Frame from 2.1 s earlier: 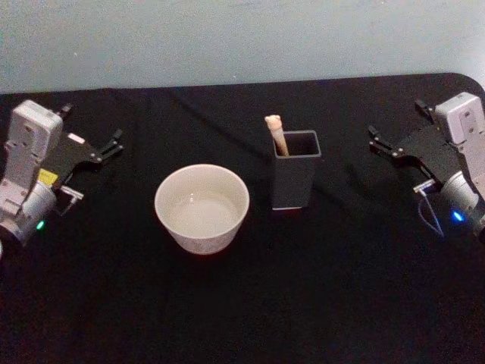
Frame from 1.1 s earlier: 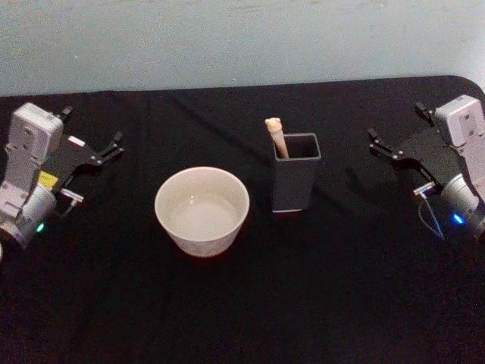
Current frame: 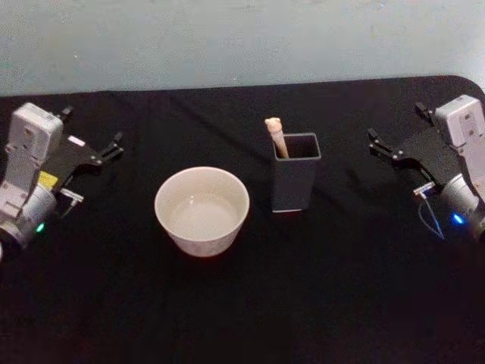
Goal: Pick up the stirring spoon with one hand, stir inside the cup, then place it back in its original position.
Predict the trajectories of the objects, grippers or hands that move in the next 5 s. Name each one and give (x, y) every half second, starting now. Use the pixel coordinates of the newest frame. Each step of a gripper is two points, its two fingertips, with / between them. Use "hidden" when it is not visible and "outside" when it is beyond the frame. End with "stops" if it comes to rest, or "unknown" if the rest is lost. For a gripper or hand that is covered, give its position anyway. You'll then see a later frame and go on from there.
metal spoon with beige bear handle: (283, 155) (283, 155) (283, 155) (283, 155) (283, 155) (283, 155) (283, 155) (283, 155) (284, 155) (285, 154) (293, 125)
robot's right gripper: (373, 128)/(418, 103) (372, 127)/(417, 102) (354, 114)/(399, 89) (314, 141)/(350, 107) (282, 151)/(315, 115) (265, 140)/(299, 108) (261, 136)/(294, 105) (262, 134)/(293, 106) (270, 128)/(286, 113) (276, 124)/(283, 117) (280, 110)/(287, 104)

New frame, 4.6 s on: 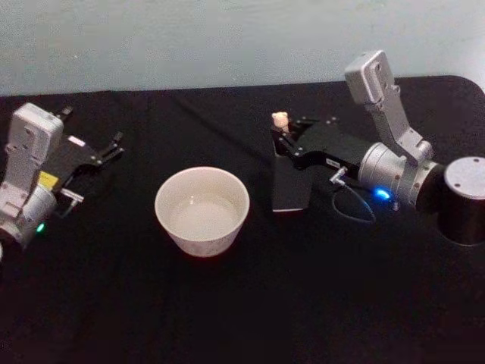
metal spoon with beige bear handle: (286, 154) (295, 118) (304, 82) (274, 76) (223, 124) (208, 160) (213, 165) (218, 170) (217, 179) (209, 193) (198, 191)
robot's right gripper: (276, 124)/(283, 117) (284, 101)/(291, 95) (305, 46)/(314, 40) (278, 33)/(287, 27) (219, 93)/(227, 85) (201, 133)/(208, 126) (194, 148)/(201, 141) (204, 143)/(210, 137) (220, 147)/(226, 140) (213, 165)/(219, 158) (188, 163)/(195, 156)

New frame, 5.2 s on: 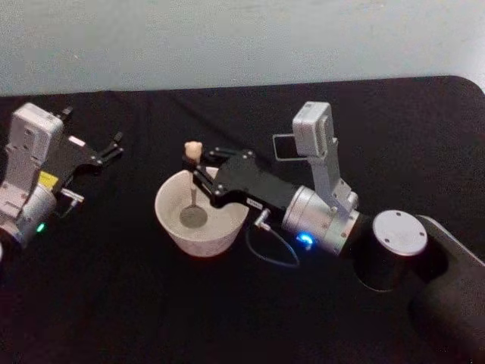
metal spoon with beige bear handle: (193, 186) (208, 169) (206, 179) (204, 189) (193, 190) (191, 175) (198, 173) (204, 184) (207, 191) (200, 180) (196, 170)
robot's right gripper: (187, 153)/(193, 146) (203, 139)/(210, 133) (220, 141)/(227, 134) (211, 158)/(218, 151) (185, 163)/(191, 156) (179, 144)/(187, 138) (203, 135)/(210, 128) (217, 143)/(224, 136) (199, 161)/(206, 154) (181, 154)/(188, 147) (192, 138)/(199, 132)

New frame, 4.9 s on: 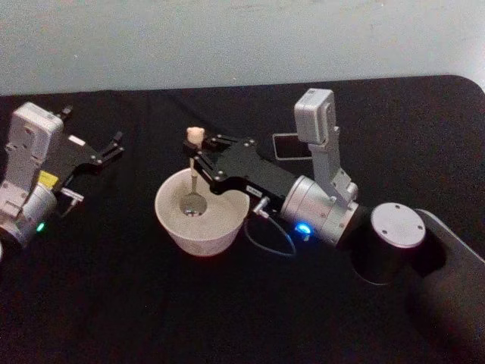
metal spoon with beige bear handle: (194, 172) (202, 160) (214, 141) (247, 94) (290, 73) (310, 81) (306, 105) (297, 130) (292, 147) (291, 155) (292, 156)
robot's right gripper: (188, 139)/(195, 133) (200, 138)/(207, 131) (209, 109)/(216, 102) (252, 55)/(260, 48) (299, 30)/(306, 24) (322, 41)/(329, 35) (311, 62)/(318, 57) (299, 94)/(305, 88) (290, 114)/(296, 108) (288, 123)/(294, 118) (288, 124)/(294, 117)

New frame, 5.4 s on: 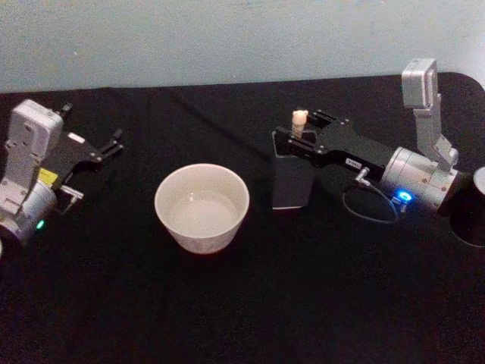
metal spoon with beige bear handle: (294, 155) (295, 155) (296, 155) (304, 155) stops
robot's right gripper: (281, 128)/(298, 111) (277, 134)/(305, 106) (289, 89)/(322, 64) (325, 69)/(367, 56) (321, 116)/(361, 104) (317, 125)/(356, 112) (320, 124)/(360, 112) (322, 130)/(362, 117) stops

